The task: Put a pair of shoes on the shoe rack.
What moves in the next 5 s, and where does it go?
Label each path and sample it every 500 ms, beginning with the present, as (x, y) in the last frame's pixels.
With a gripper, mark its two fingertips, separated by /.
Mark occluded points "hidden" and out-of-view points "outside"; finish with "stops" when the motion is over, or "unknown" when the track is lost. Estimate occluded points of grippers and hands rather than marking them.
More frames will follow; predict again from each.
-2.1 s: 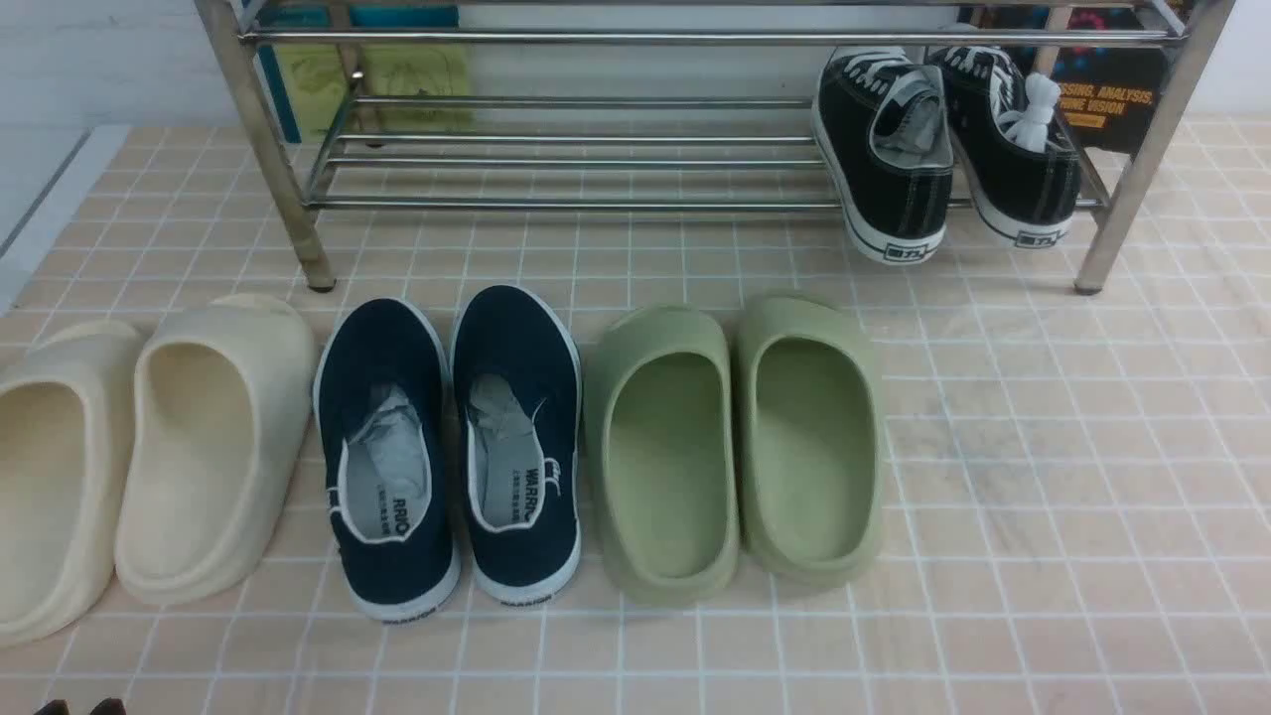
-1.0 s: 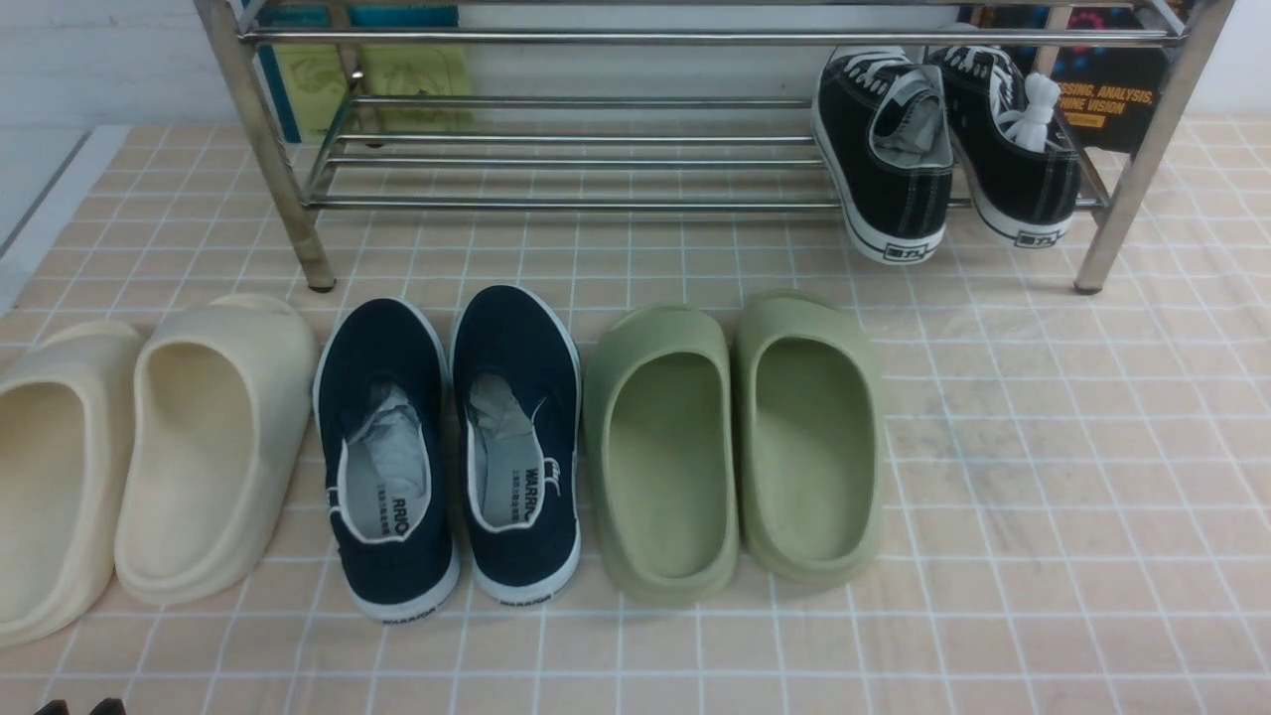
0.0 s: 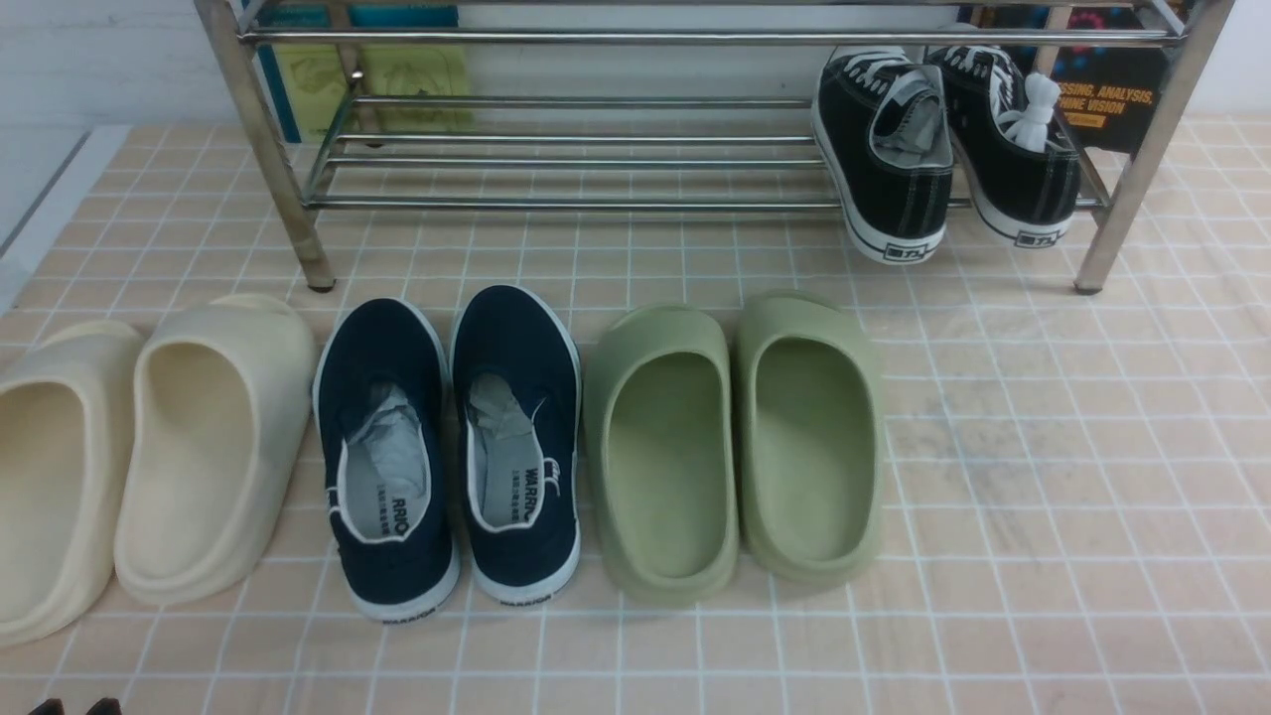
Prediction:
navy slip-on shoe: (385, 459) (385, 459) (385, 459) (385, 459) (390, 428) (412, 272) (424, 169) (423, 145) stops
navy slip-on shoe: (516, 443) (516, 443) (516, 443) (516, 443) (516, 443) (516, 443) (516, 443) (516, 443) (516, 443) (525, 363) (536, 263)
robot's left gripper: outside outside outside (254, 478)/(284, 471) (374, 499)/(415, 502) (367, 230)/(374, 230) (432, 134)/(438, 133) (409, 118)/(469, 113) (428, 267)/(516, 282) (501, 464)/(553, 463) (535, 274)/(541, 274)

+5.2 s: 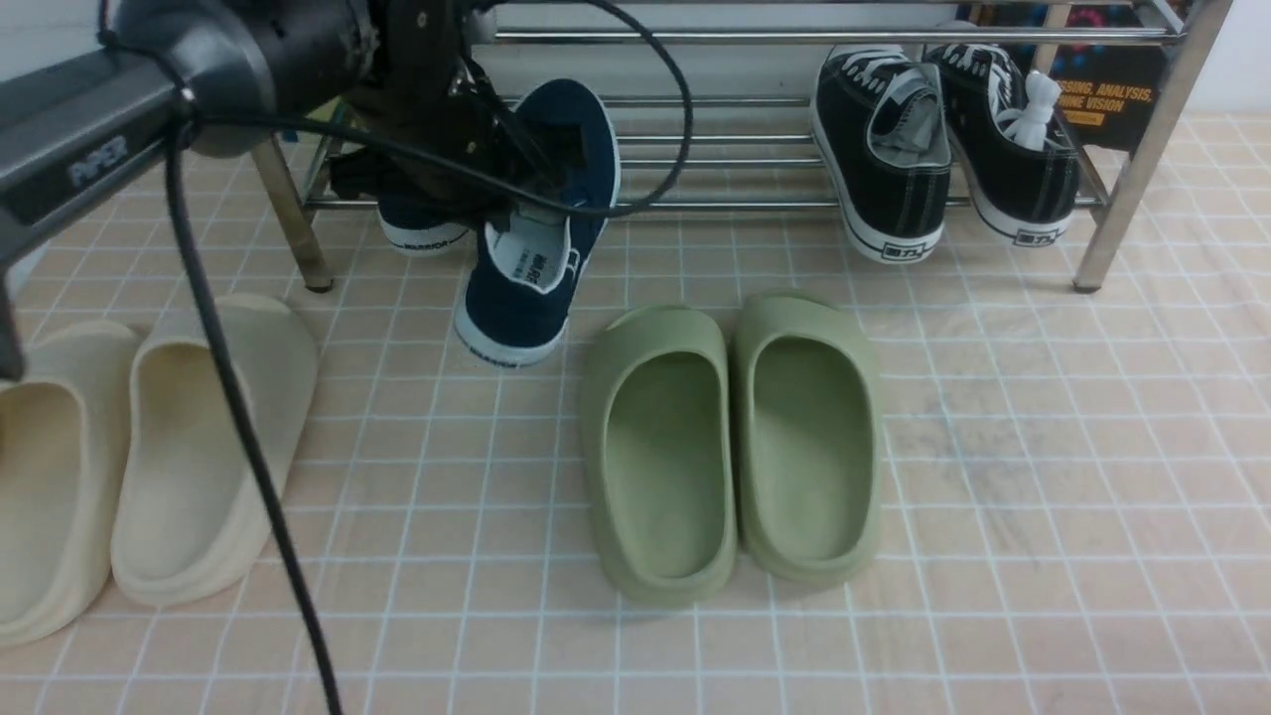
navy slip-on shoe: (540, 222) (545, 154) stops
robot's left gripper: (561, 200)/(567, 199) (587, 137)/(592, 136) (530, 121)/(582, 110) outside (174, 452)/(177, 452) (182, 661)/(185, 661) (96, 682)/(99, 683) outside stops

